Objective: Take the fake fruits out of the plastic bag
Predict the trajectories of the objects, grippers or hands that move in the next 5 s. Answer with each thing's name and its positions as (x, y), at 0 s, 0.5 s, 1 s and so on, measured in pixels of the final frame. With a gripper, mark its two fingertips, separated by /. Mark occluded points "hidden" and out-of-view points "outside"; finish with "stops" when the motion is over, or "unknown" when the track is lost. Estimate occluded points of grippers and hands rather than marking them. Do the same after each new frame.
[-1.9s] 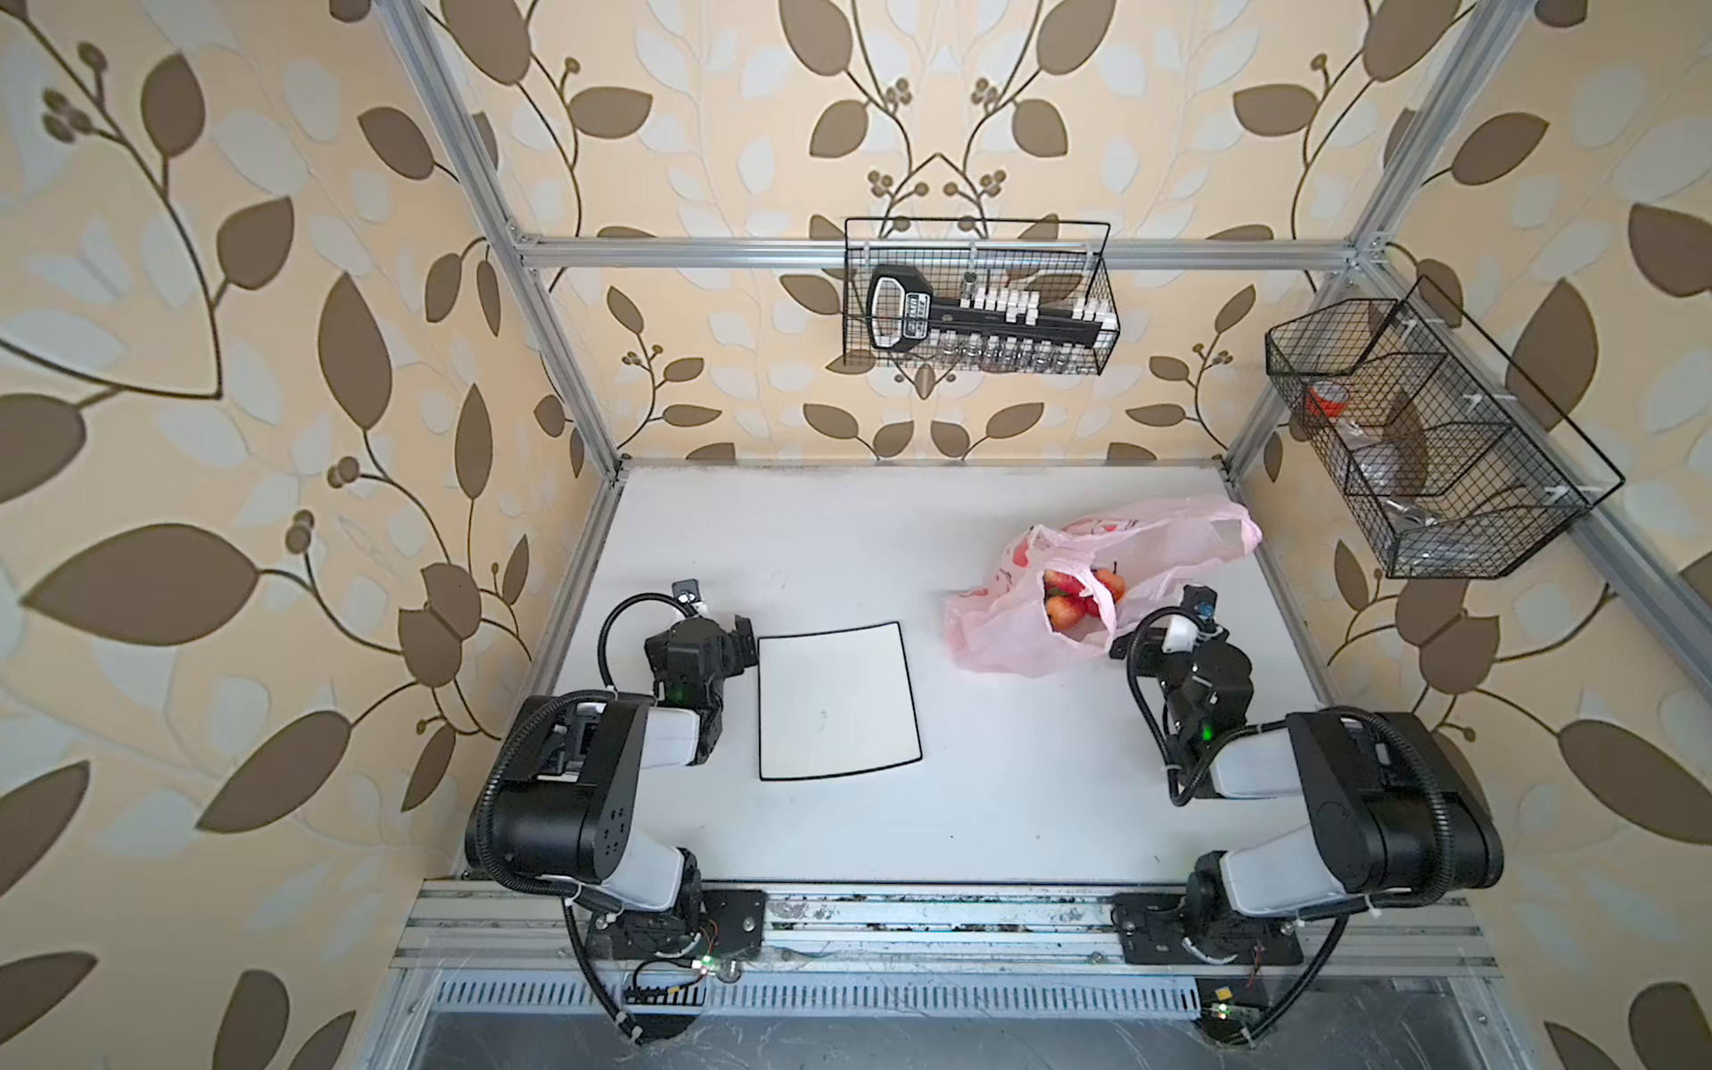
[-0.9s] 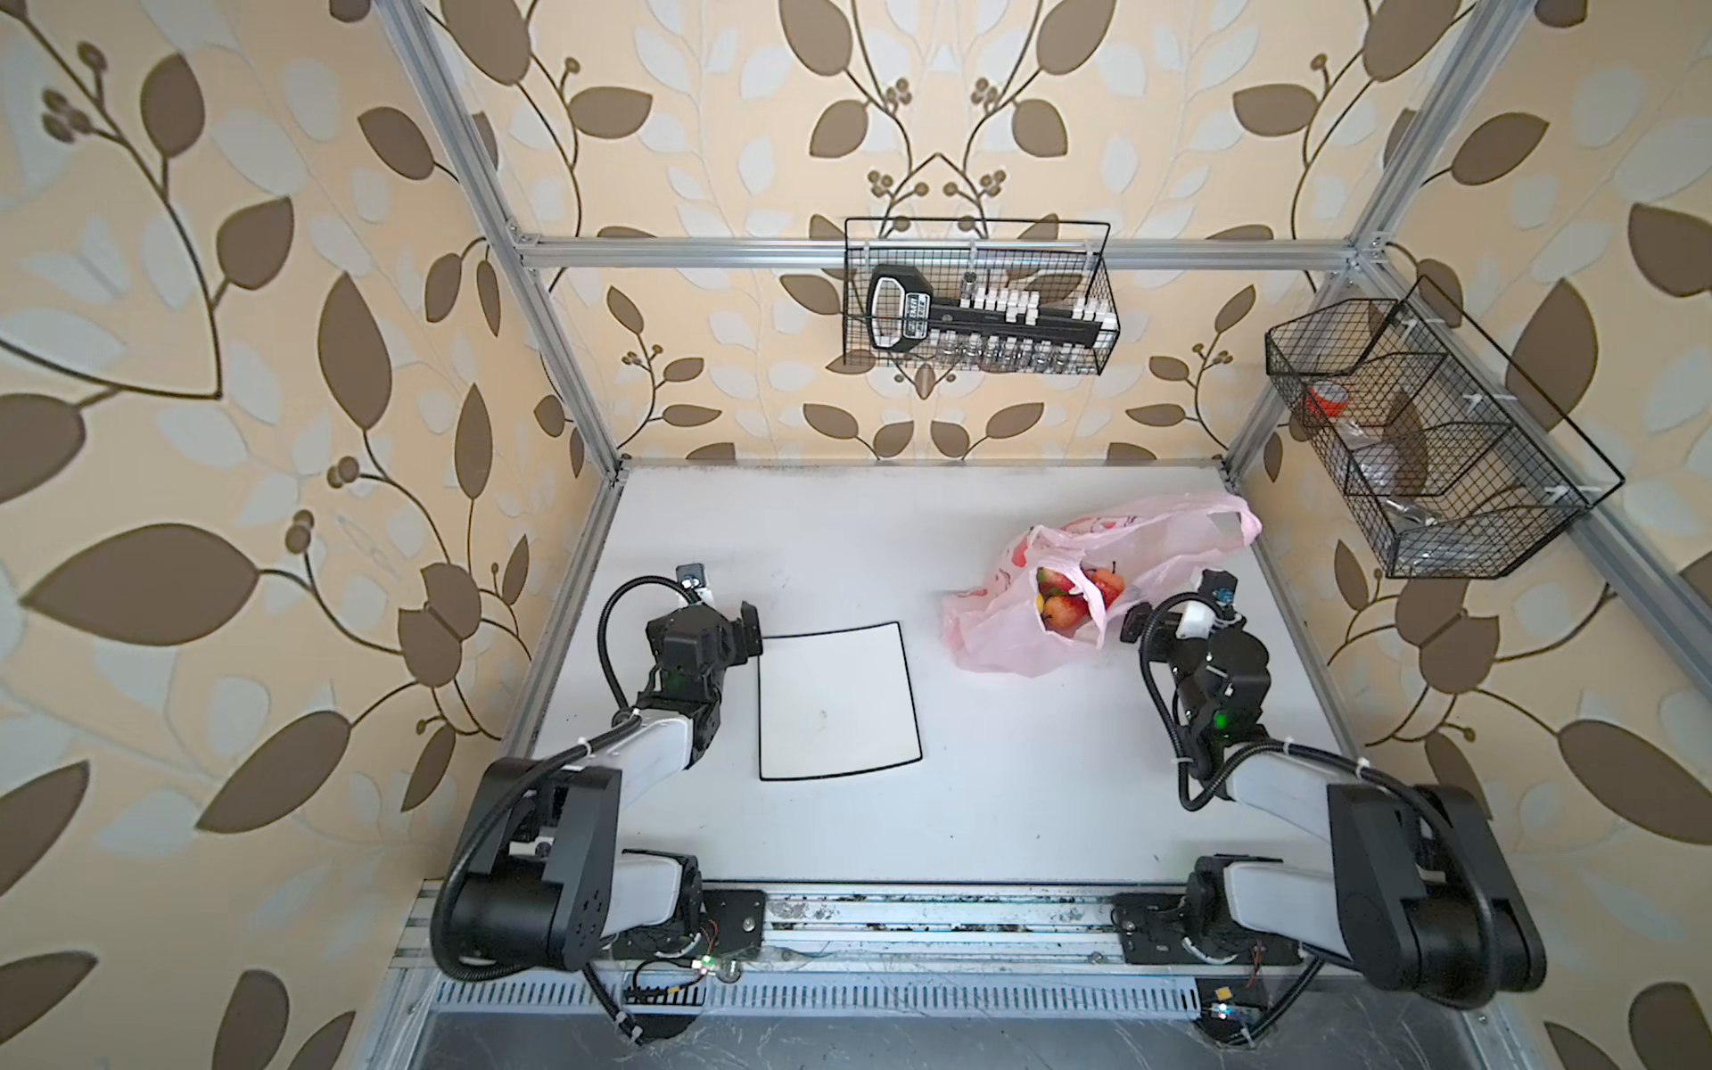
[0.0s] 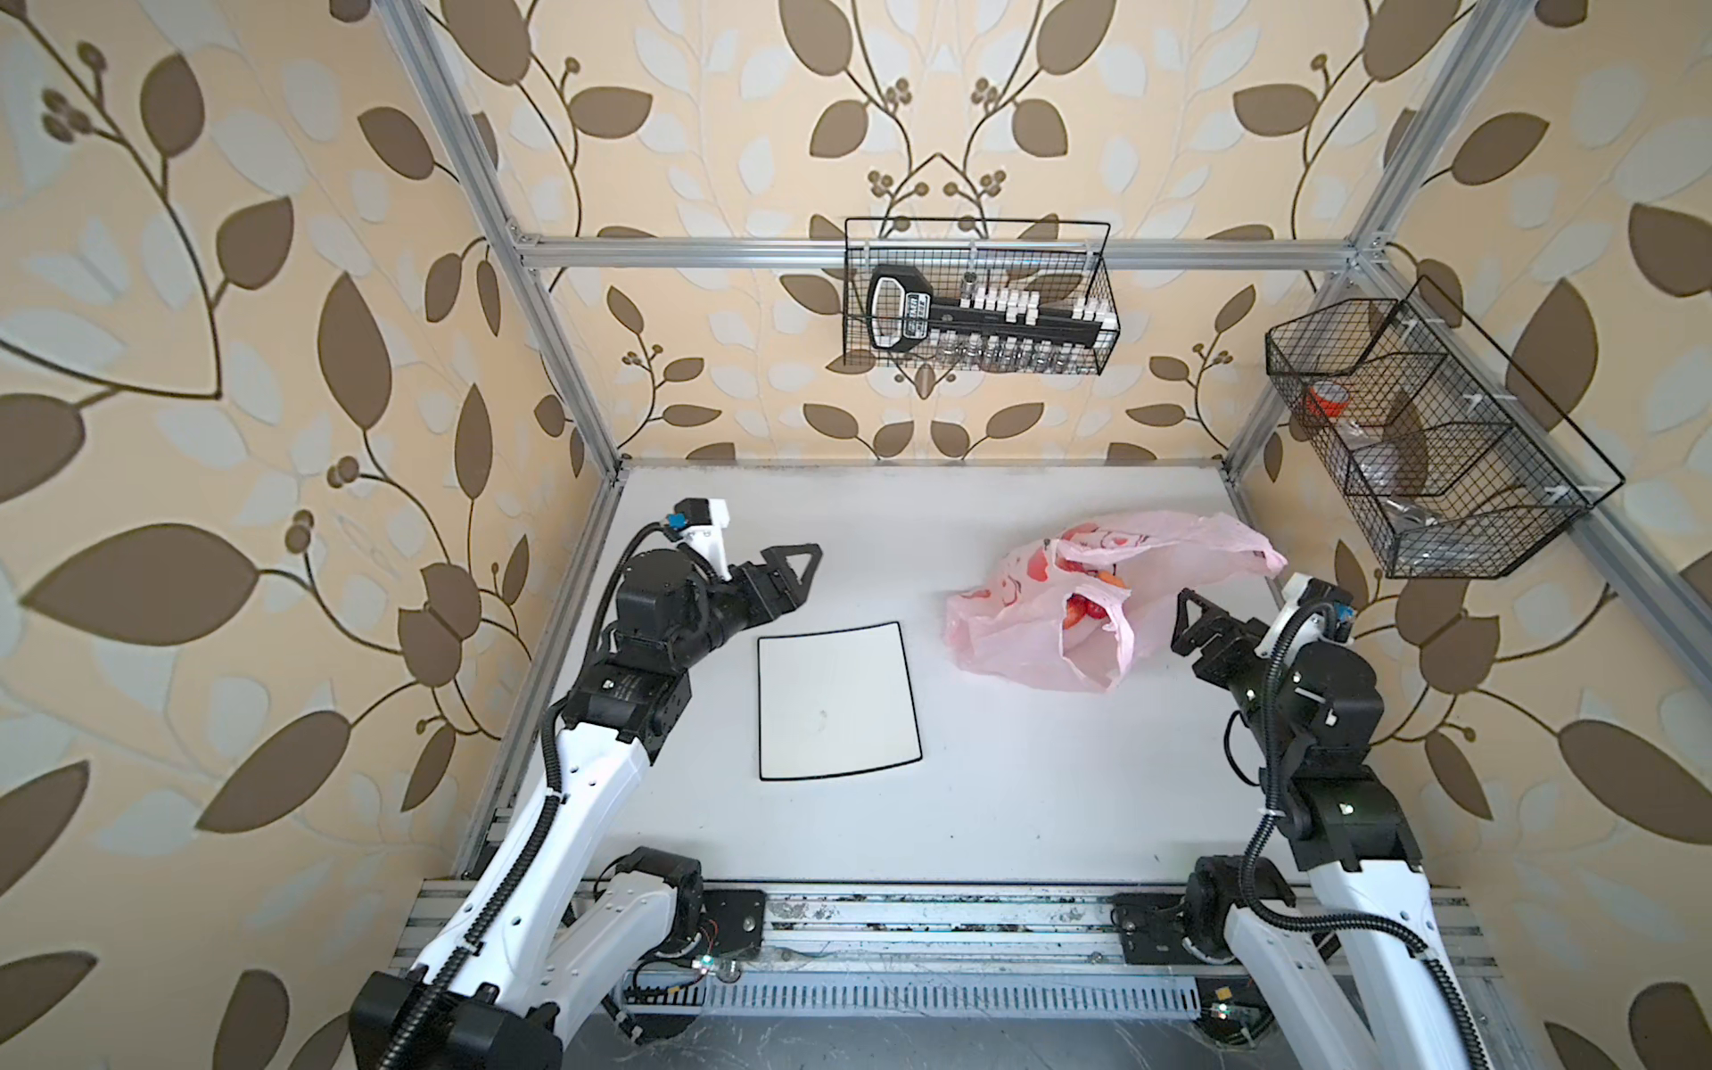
pink plastic bag: (1099, 594) (1099, 594) (1101, 593) (1101, 592) (1093, 596) (1083, 611) (1073, 631) (1051, 649) (1044, 659) (1035, 656) (1026, 653)
yellow lemon with green leaves: hidden hidden hidden hidden (1046, 570) (1041, 586) (1032, 609) (1019, 622) (1019, 630) hidden hidden
red strawberry with green top: hidden hidden hidden hidden (1102, 599) (1103, 616) (1104, 634) (1094, 658) (1098, 659) (1082, 637) (1080, 631)
robot's left gripper: (776, 569)/(822, 553) (985, 677)/(1044, 708) (1072, 666)/(1140, 705) (1102, 647)/(1137, 663) (1094, 666)/(1098, 668) (1062, 704)/(1065, 707) (1012, 725)/(1015, 727) (982, 732)/(985, 734) (970, 757)/(973, 760) (967, 775)/(970, 778) (968, 776)/(970, 778)
robot's right gripper: (1182, 594)/(1243, 622) (1137, 629)/(1186, 650) (1140, 633)/(1189, 655) (1141, 636)/(1188, 659) (1133, 643)/(1168, 656) (1069, 646)/(1087, 648) (1023, 683)/(1035, 679) (1004, 728)/(1017, 723) (991, 690)/(1024, 689) (988, 659)/(1026, 666) (987, 643)/(1017, 650)

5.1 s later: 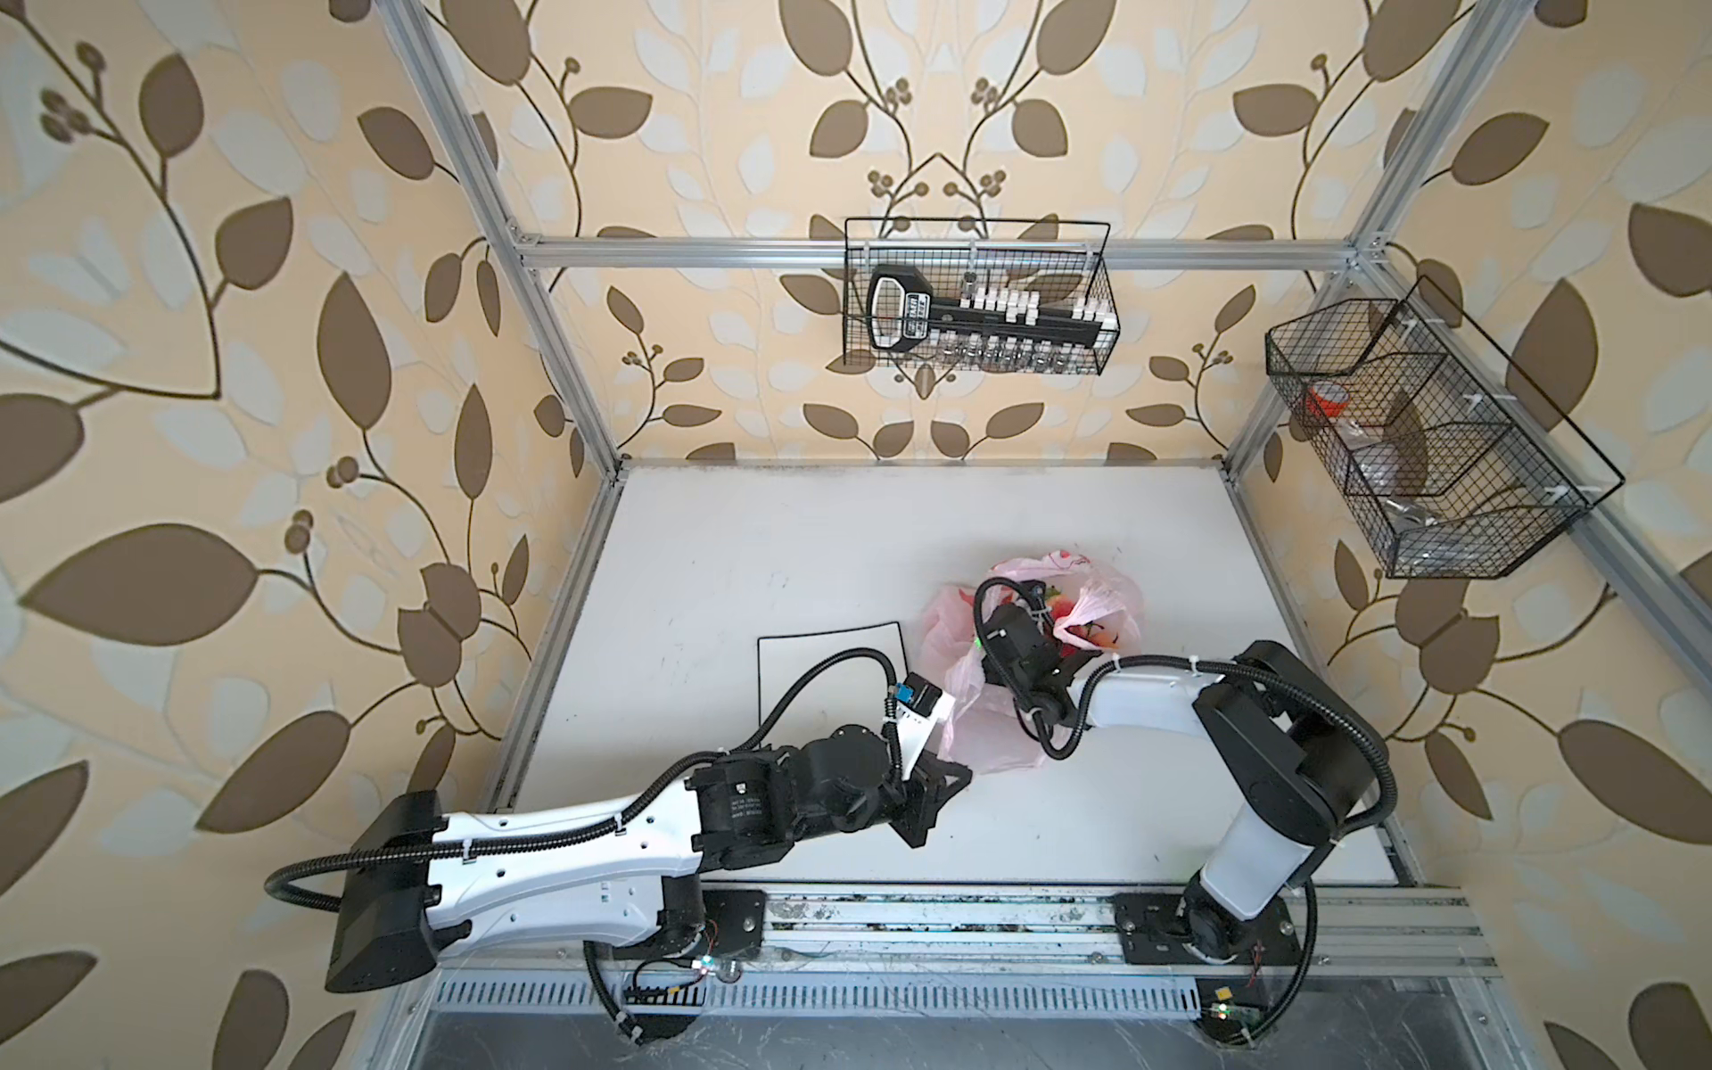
pink plastic bag: (1024, 653) (1028, 653) (1032, 653) (1035, 652) (1032, 647) (1028, 641) (1022, 631) (1016, 622) stops
small red cherry with stem: hidden hidden hidden (1008, 682) (1007, 695) (1006, 704) hidden hidden (851, 720) stops
yellow lemon with green leaves: hidden hidden hidden (1021, 627) (1028, 631) (1031, 628) (1026, 613) (1021, 597) stops
robot's left gripper: (967, 775)/(970, 777) (959, 767)/(961, 769) (951, 757)/(954, 759) (922, 694)/(925, 695) (922, 698)/(925, 699) (904, 666)/(907, 667) (894, 641)/(896, 641) stops
robot's right gripper: (988, 644)/(1017, 651) (991, 642)/(1011, 647) (990, 655)/(1009, 659) (1000, 675)/(1018, 678) (993, 679)/(1009, 678) (959, 725)/(970, 714) (878, 758)/(892, 745) (847, 724)/(865, 715) (834, 723)/(868, 709) (844, 762)/(881, 736) (905, 724)/(931, 704)

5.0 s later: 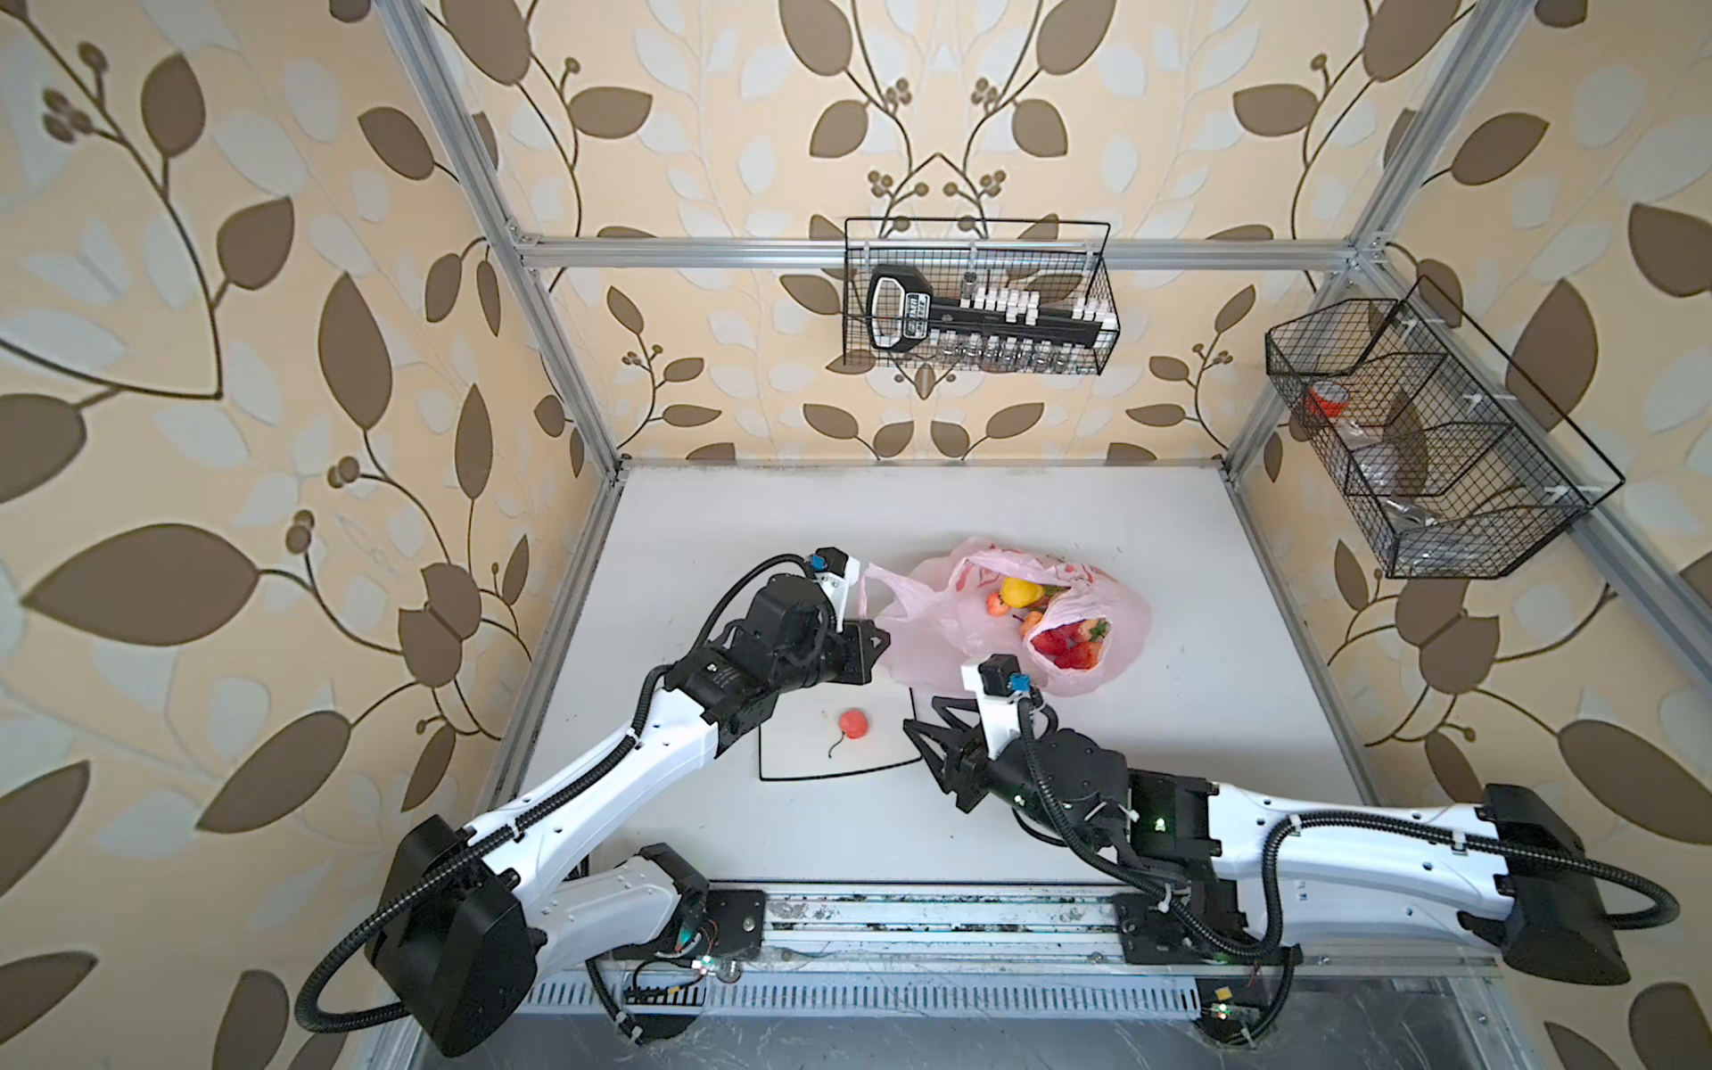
pink plastic bag: (1014, 618) (1019, 621) (1027, 637) (1031, 639) (1034, 646) (1033, 646) (1035, 639) (1037, 637) (1045, 643) (1046, 650) (1032, 630)
yellow lemon with green leaves: (1019, 591) (1019, 594) hidden (1017, 615) (1018, 622) hidden hidden hidden hidden (1038, 647) (1025, 676)
robot's left gripper: (887, 640)/(890, 640) (912, 669)/(914, 669) (929, 687)/(931, 687) (930, 683)/(932, 683) (960, 717)/(962, 718) (981, 733)/(984, 734) (981, 729)/(983, 731) (975, 721)/(977, 722) (960, 715)/(963, 716) (950, 699)/(952, 699) (922, 651)/(925, 652)
robot's right gripper: (905, 724)/(931, 704) (891, 658)/(910, 650) (991, 635)/(1007, 633) (1016, 664)/(1035, 662) (1024, 643)/(1054, 653) (1005, 614)/(1033, 634) (999, 597)/(1023, 621) (1003, 595)/(1021, 614) (1028, 609)/(1049, 623) (1016, 647)/(1039, 652) (1008, 683)/(1030, 680)

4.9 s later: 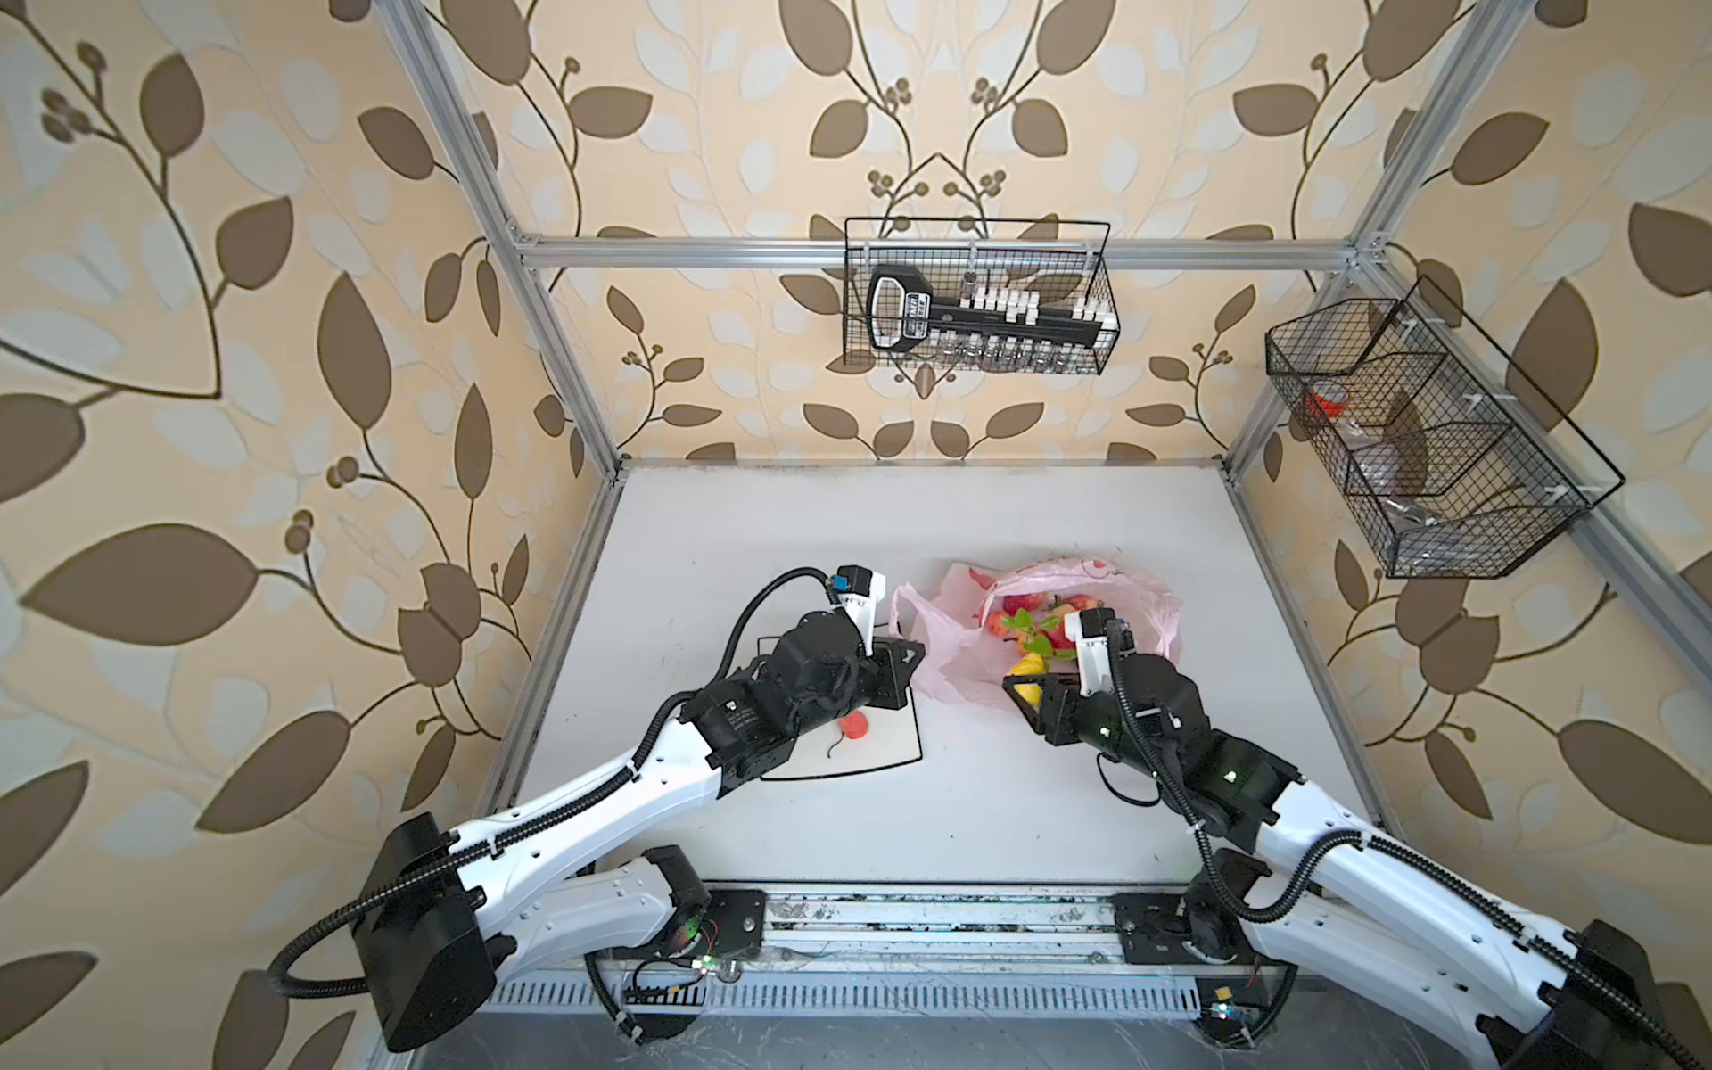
yellow lemon with green leaves: (1030, 671) (1003, 693) (921, 757) (874, 732) (873, 727) (872, 725) (875, 728) (877, 730) hidden hidden hidden
red strawberry with green top: (1075, 613) (1067, 618) (1065, 625) (1059, 627) (1055, 630) (1054, 631) (1052, 636) (1050, 641) hidden hidden hidden
robot's left gripper: (921, 650)/(924, 650) (908, 639)/(911, 639) (886, 619)/(889, 619) (890, 621)/(892, 621) (886, 628)/(888, 628) (886, 628)/(888, 628) (888, 631)/(890, 631) (891, 637)/(893, 637) (910, 666)/(912, 666) (946, 685)/(948, 685) (970, 716)/(972, 717)
robot's right gripper: (1007, 682)/(1030, 681) (983, 713)/(997, 699) (902, 803)/(916, 778) (856, 747)/(881, 732) (858, 745)/(887, 730) (856, 748)/(896, 729) (873, 757)/(909, 732) (932, 727)/(955, 703) (963, 653)/(985, 649) (1003, 680)/(1023, 678) (1020, 660)/(1050, 674)

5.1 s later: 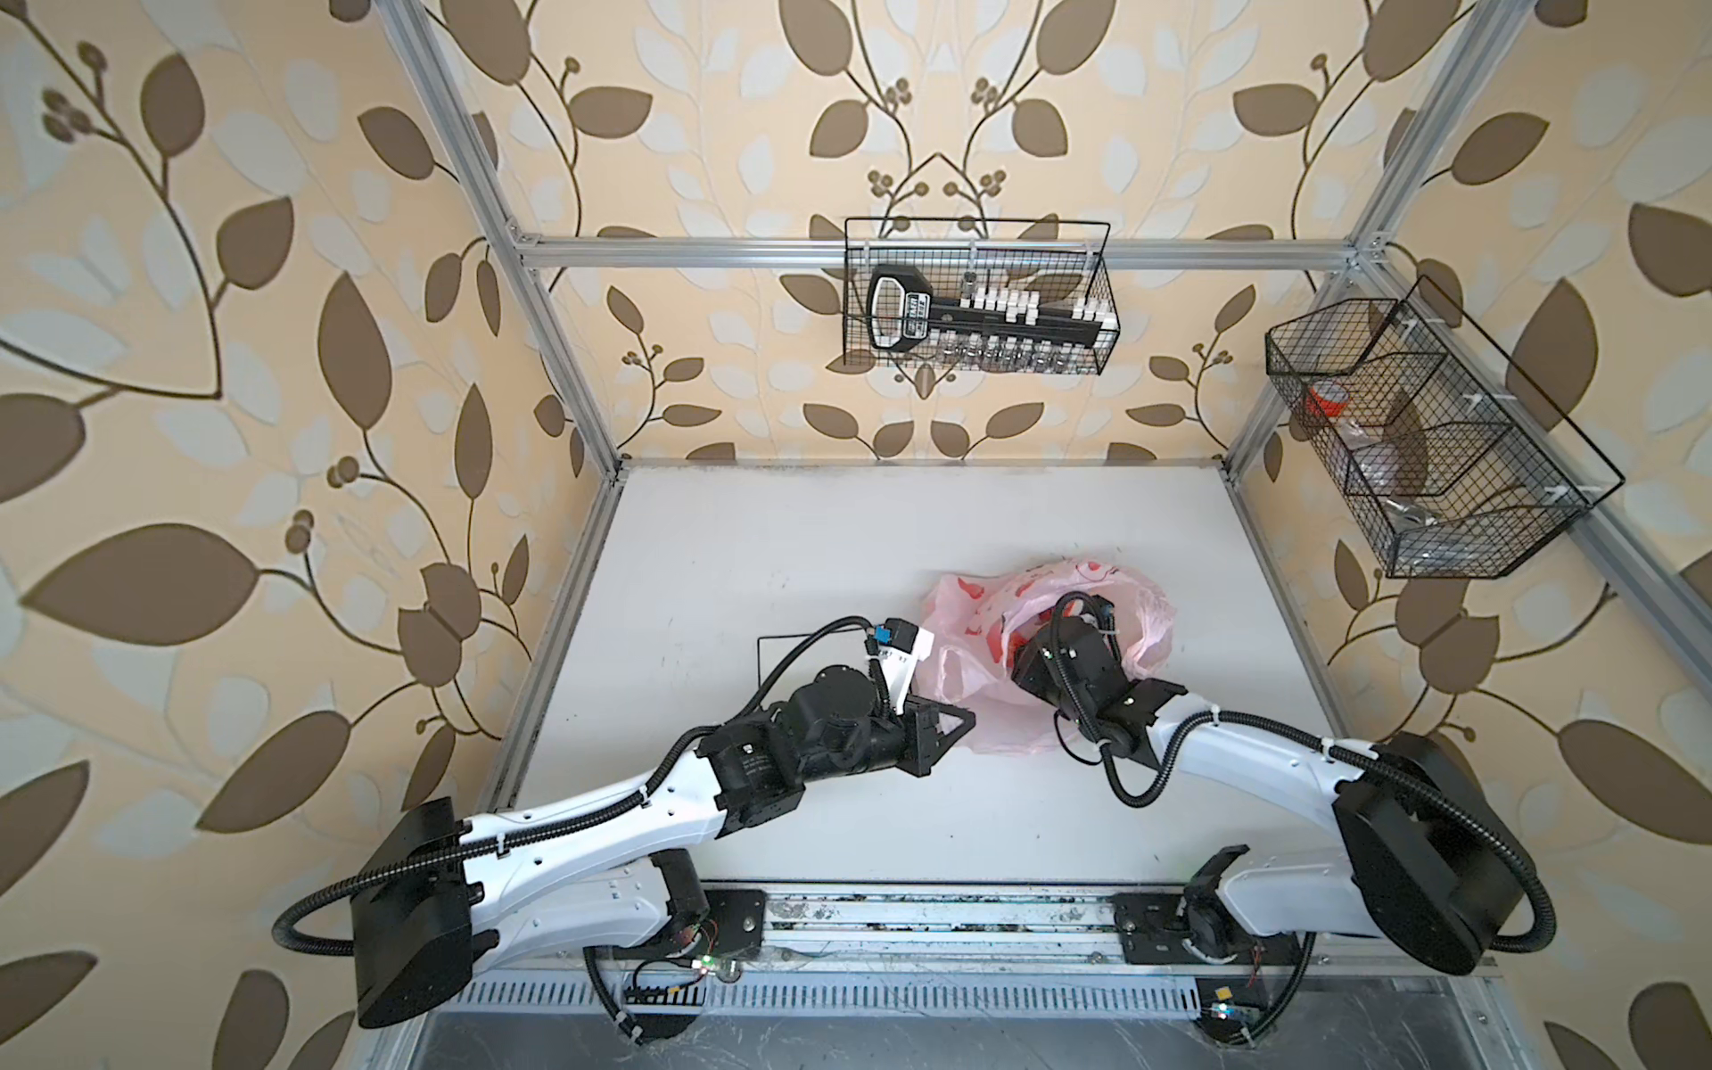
red strawberry with green top: hidden hidden hidden hidden hidden (1049, 642) (1054, 645) (1046, 671) (1019, 698) (1033, 683) (1007, 626)
robot's left gripper: (971, 718)/(973, 719) (971, 718)/(974, 719) (970, 719)/(972, 720) (968, 720)/(970, 721) (966, 717)/(969, 719) (963, 717)/(965, 717) (958, 677)/(961, 678) (951, 650)/(953, 650) (936, 674)/(957, 676) (909, 703)/(955, 727) (798, 674)/(865, 674)
robot's right gripper: (1018, 652)/(1048, 669) (1043, 625)/(1079, 645) (1039, 614)/(1082, 631) (1034, 626)/(1068, 637) (1040, 617)/(1069, 625) (1032, 628)/(1059, 634) (1038, 638)/(1063, 641) (1026, 664)/(1047, 661) (998, 700)/(1013, 683) (1013, 684)/(1030, 668) (1008, 616)/(1028, 599)

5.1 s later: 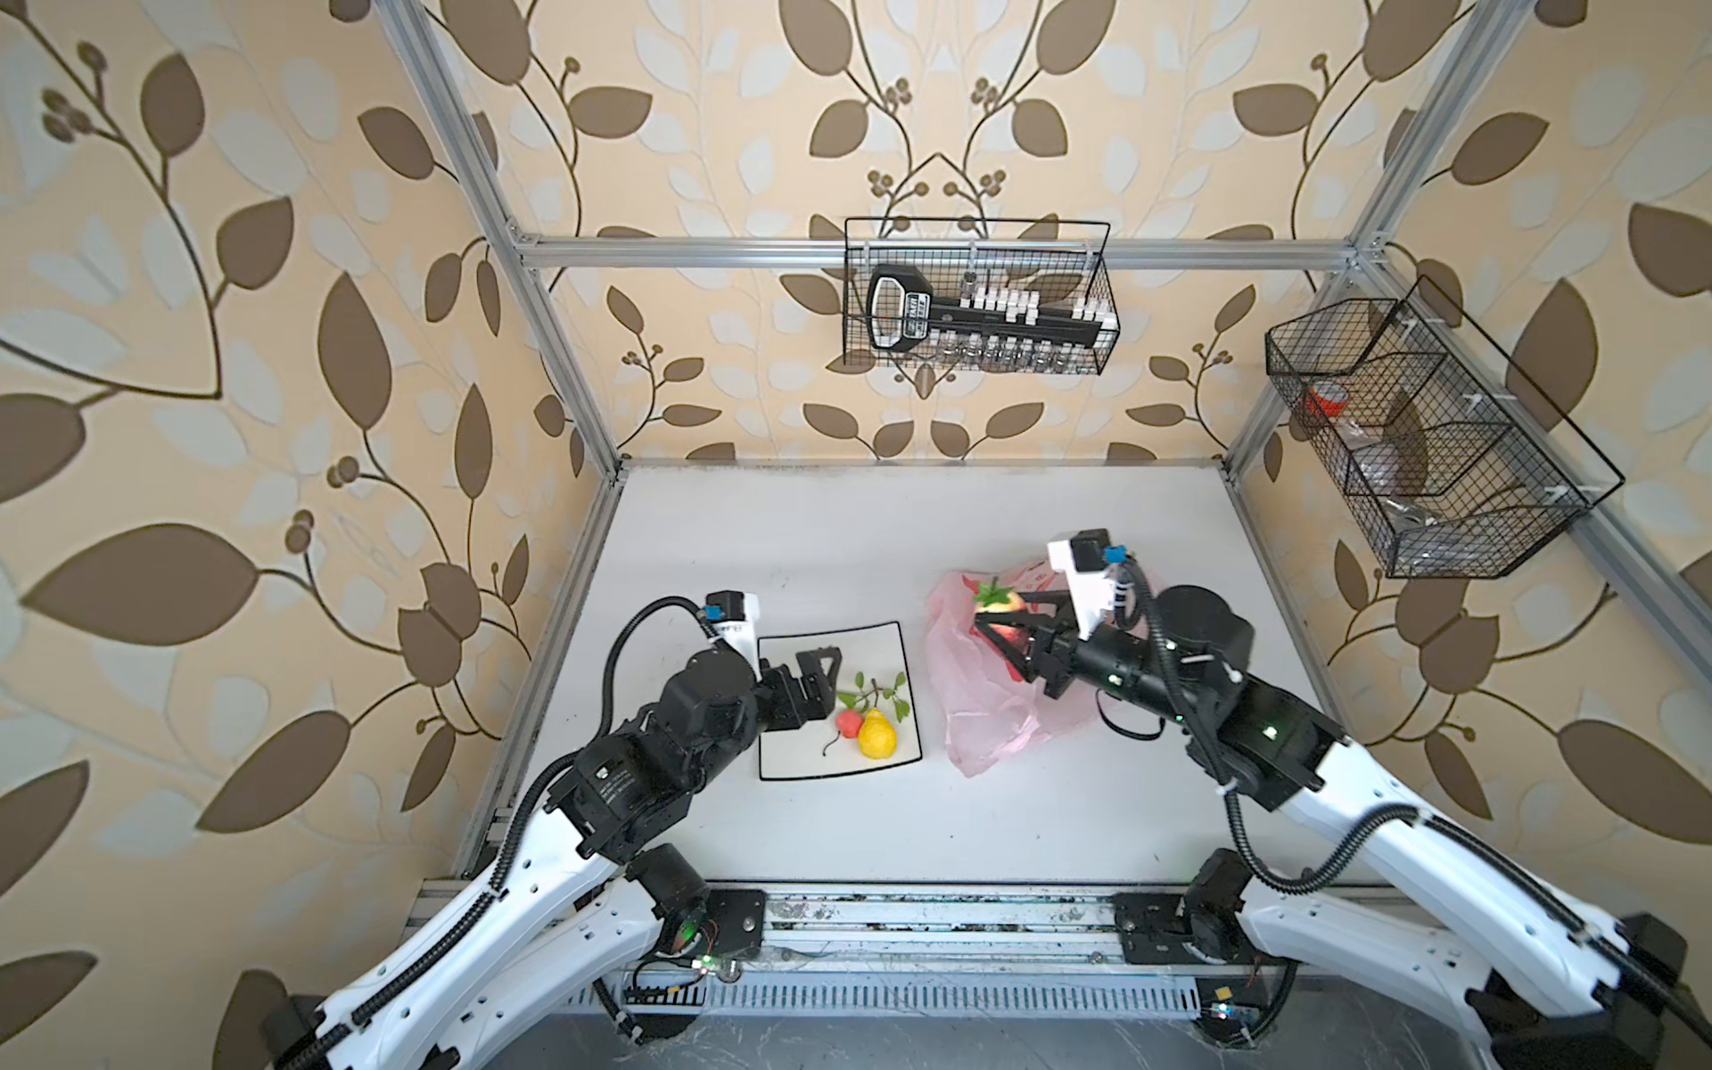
red strawberry with green top: (1000, 613) (853, 631) (867, 650) (869, 657) (869, 657) hidden hidden hidden (869, 655) stops
robot's left gripper: (769, 663)/(836, 654) (710, 667)/(775, 641) (720, 689)/(782, 663) (750, 689)/(812, 670) (787, 675)/(844, 668) (906, 689)/(958, 726) (1023, 746)/(1061, 829) (1021, 754)/(1041, 802) (994, 740)/(997, 743) (950, 718)/(953, 720) (936, 705)/(939, 705)
robot's right gripper: (977, 619)/(997, 603) (841, 634)/(866, 619) (849, 639)/(874, 627) (848, 652)/(879, 636) (832, 623)/(874, 602) (982, 579)/(1029, 564) (1131, 622)/(1178, 614) (1152, 630)/(1199, 624) (1154, 628)/(1203, 621) (1065, 609)/(1101, 592) (965, 684)/(989, 662)

